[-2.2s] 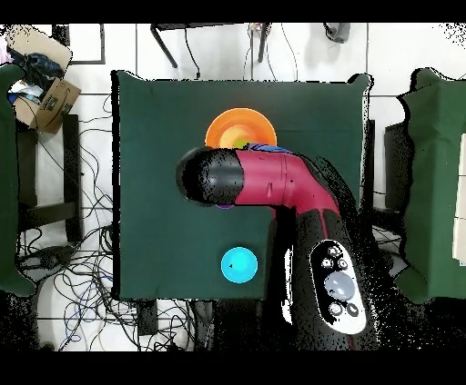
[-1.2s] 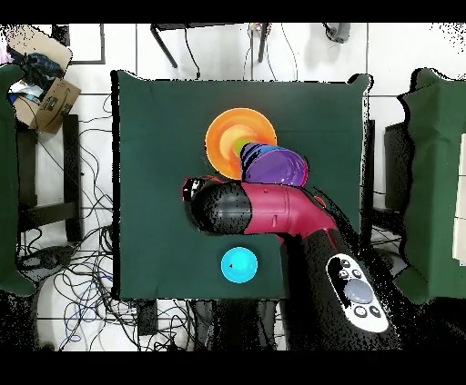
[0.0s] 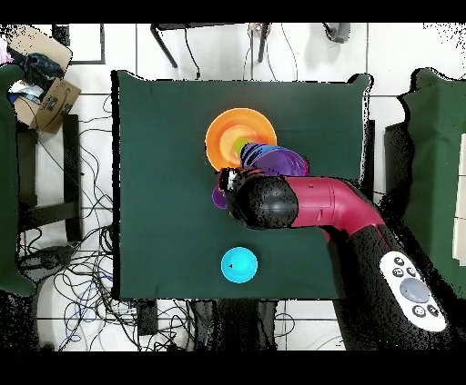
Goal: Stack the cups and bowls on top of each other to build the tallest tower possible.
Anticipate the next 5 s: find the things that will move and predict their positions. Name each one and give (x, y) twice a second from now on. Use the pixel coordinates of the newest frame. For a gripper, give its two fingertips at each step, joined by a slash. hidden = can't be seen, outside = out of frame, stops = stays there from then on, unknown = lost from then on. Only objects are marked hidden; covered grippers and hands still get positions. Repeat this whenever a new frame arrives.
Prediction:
large purple bowl: (275, 175) (275, 175) (275, 175) (274, 175) (273, 174) (271, 173) (254, 172) (232, 171) (229, 166) (254, 155) (273, 140)
gripper: (231, 174)/(247, 176) (238, 165)/(254, 166) (247, 158)/(263, 159) (248, 157)/(264, 157) (240, 155)/(255, 155) (237, 154)/(253, 154) (227, 153)/(243, 152) (204, 150)/(220, 148) (195, 144)/(211, 142) (218, 134)/(234, 133) (235, 128)/(251, 127)

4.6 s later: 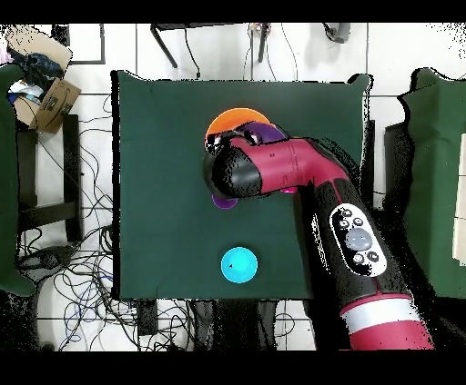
large purple bowl: (259, 153) (276, 137) (260, 114) (249, 105) (244, 111) (251, 128) (255, 134) (260, 137) (279, 157) (275, 170) (267, 178)
gripper: (227, 131)/(243, 130) (235, 126)/(251, 125) (234, 123)/(250, 122) (227, 124)/(243, 123) (221, 130)/(237, 129) (233, 156)/(248, 156) (241, 158)/(257, 158) (247, 160)/(263, 160) (249, 158)/(265, 158) (244, 157)/(260, 157) (238, 162)/(253, 162)

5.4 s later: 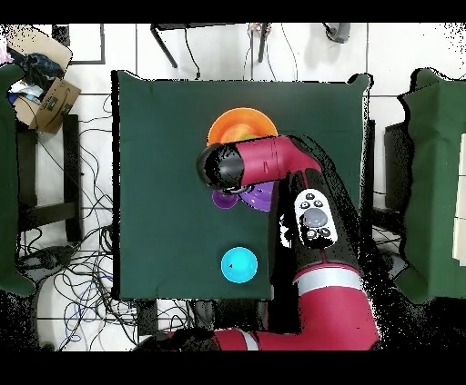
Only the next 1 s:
large purple bowl: (267, 180) (261, 179) (238, 176)
gripper: (235, 164)/(249, 164) (227, 166)/(242, 166) (199, 167)/(214, 166)

